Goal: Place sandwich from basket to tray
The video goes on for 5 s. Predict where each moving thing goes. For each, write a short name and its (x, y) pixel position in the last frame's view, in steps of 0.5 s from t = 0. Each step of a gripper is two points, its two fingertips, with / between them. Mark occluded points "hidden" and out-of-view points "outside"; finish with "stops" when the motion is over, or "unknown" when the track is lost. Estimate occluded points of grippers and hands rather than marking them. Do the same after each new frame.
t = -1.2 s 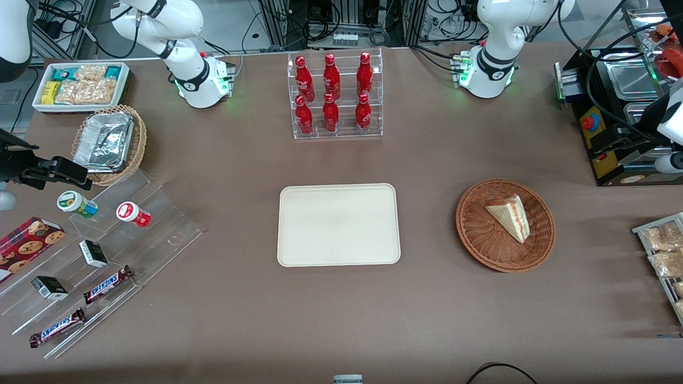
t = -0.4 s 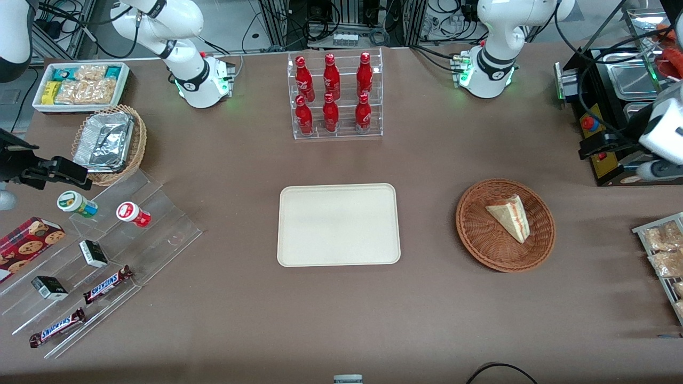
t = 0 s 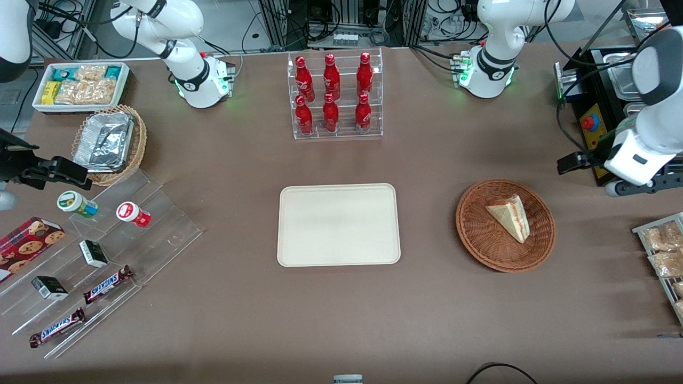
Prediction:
triangular sandwich: (510, 218) (510, 218) (510, 218) (510, 218) (510, 218) (510, 218) (508, 217) (505, 217) (470, 218) (427, 220) (385, 222)
gripper: (561, 170)/(599, 164) (543, 191)/(574, 179) (522, 201)/(550, 187) (511, 206)/(538, 193) (505, 214)/(530, 201) (505, 213)/(518, 205) (504, 210)/(510, 207) (507, 206)/(511, 204) (481, 198)/(486, 197) (432, 197)/(438, 197) (386, 205)/(391, 206)

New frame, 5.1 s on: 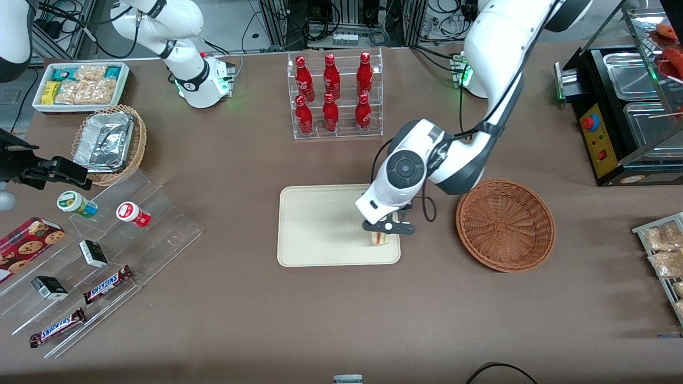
triangular sandwich: (379, 222) (374, 222) (370, 222) stops
gripper: (381, 207)/(386, 208) (365, 211)/(370, 212) (367, 213)/(372, 213) (367, 212)/(371, 212) (359, 210)/(379, 213) (354, 211)/(382, 215) (355, 212)/(385, 215) (373, 219)/(405, 221) (418, 230)/(454, 227) (484, 228)/(521, 221) (530, 200)/(570, 193)

